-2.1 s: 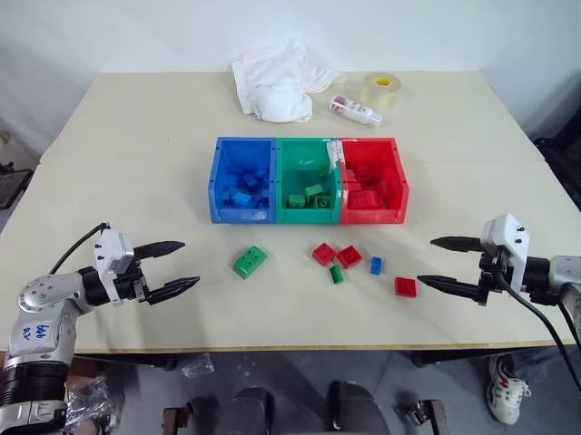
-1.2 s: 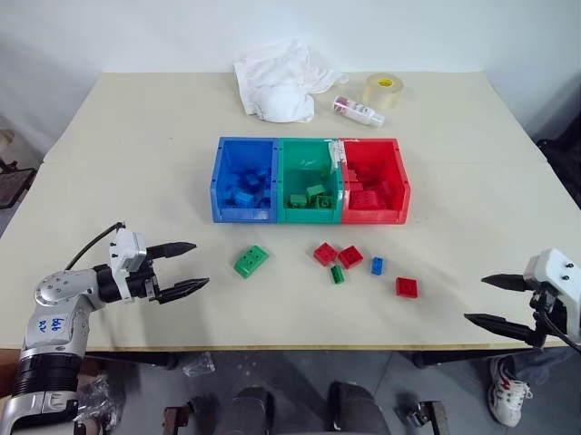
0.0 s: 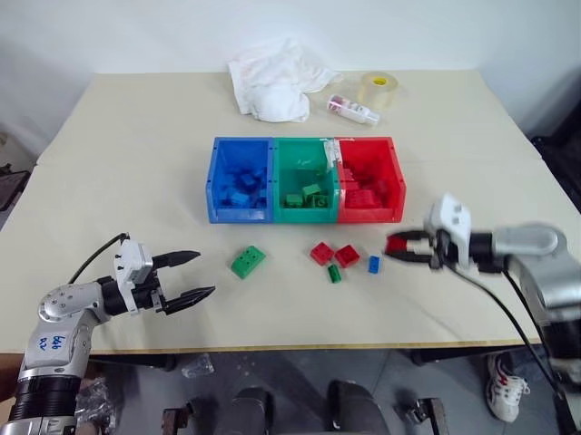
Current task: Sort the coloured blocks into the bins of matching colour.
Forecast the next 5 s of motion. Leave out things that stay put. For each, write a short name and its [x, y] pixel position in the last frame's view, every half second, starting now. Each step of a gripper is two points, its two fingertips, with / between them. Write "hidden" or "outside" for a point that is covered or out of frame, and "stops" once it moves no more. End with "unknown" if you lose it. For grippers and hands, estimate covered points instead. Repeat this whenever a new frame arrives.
red square block: [396, 245] [383, 191] [375, 183] [369, 176] [371, 176] [369, 176] hidden hidden hidden [369, 176] [371, 176]
small blue block: [374, 265] [372, 265] [372, 265] [373, 265] [374, 264] [349, 243] [269, 182] [234, 184] [238, 182] [246, 180] [248, 180]
red square block: [347, 256] [345, 256] [346, 256] [346, 257] [348, 257] [345, 256] [334, 253] [327, 253] [334, 253] [340, 253] [343, 253]
small green block: [334, 274] [333, 274] [333, 274] [334, 274] [336, 274] [333, 274] [328, 274] [321, 274] [327, 274] [333, 274] [336, 275]
red square block: [321, 254] [320, 254] [320, 254] [321, 254] [323, 254] [320, 254] [314, 254] [306, 254] [313, 253] [320, 253] [321, 254]
large green block: [248, 262] [246, 263] [246, 263] [247, 263] [249, 262] [247, 262] [240, 265] [233, 268] [240, 265] [247, 263] [249, 262]
left gripper: [201, 254]/[215, 287] [204, 247]/[218, 280] [204, 246]/[218, 279] [205, 244]/[219, 277] [208, 243]/[222, 277] [204, 249]/[220, 283] [208, 243]/[223, 279] [212, 241]/[228, 276] [210, 242]/[225, 277] [208, 243]/[221, 277] [215, 245]/[230, 279]
right gripper: [387, 237]/[383, 253] [403, 211]/[393, 235] [425, 235]/[414, 267] [428, 254]/[417, 291] [369, 252]/[361, 280] [344, 235]/[340, 251] [269, 167]/[260, 190] [247, 141]/[228, 179] [328, 187]/[314, 227] [420, 246]/[409, 285] [358, 237]/[349, 271]

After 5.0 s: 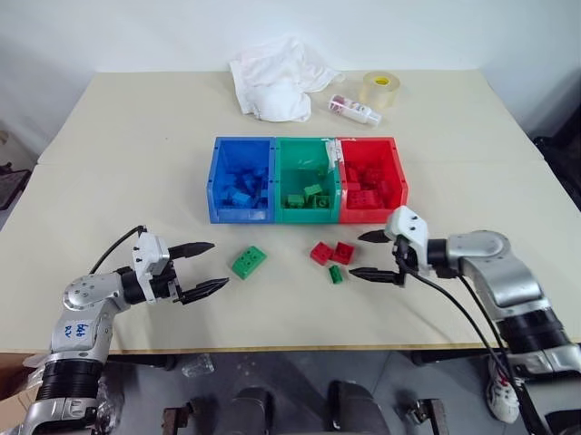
red square block: [343, 253] [343, 247] [367, 176] [370, 166] [368, 173] [366, 178] [366, 178] [366, 178] hidden hidden [365, 178]
small green block: [336, 275] [336, 275] [333, 274] [333, 274] [334, 274] [334, 274] [334, 274] [328, 251] [304, 162] [295, 177] [301, 177]
right gripper: [358, 237]/[349, 271] [340, 238]/[333, 256] [370, 168]/[353, 188] [386, 179]/[370, 208] [398, 216]/[387, 252] [395, 249]/[388, 288] [330, 263]/[327, 289] [323, 246]/[322, 256] [308, 152]/[299, 171] [339, 173]/[325, 212] [407, 239]/[398, 279]

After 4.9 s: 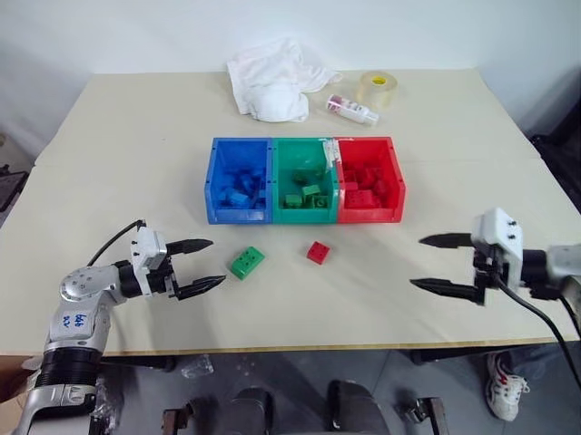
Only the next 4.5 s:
red square block: [318, 253] [319, 253] [324, 246] [343, 209] [359, 180] [366, 181] [369, 181] stops
large green block: [247, 263] [248, 263] [250, 262] [248, 262] [243, 264] [248, 263] [251, 261] [251, 261] [256, 254] [301, 182]
left gripper: [213, 242]/[226, 276] [214, 242]/[227, 277] [216, 250]/[229, 285] [219, 246]/[233, 280] [227, 244]/[240, 278] [217, 256]/[232, 288] [172, 285]/[195, 317] [247, 247]/[266, 276] [252, 247]/[264, 261] [295, 176]/[310, 192]
right gripper: [418, 241]/[409, 281] [362, 235]/[351, 270] [323, 230]/[313, 255] [346, 194]/[335, 214] [389, 157]/[366, 190] [392, 218]/[382, 256] [397, 236]/[395, 275] [383, 234]/[379, 274] [384, 234]/[377, 273] [394, 233]/[383, 273]

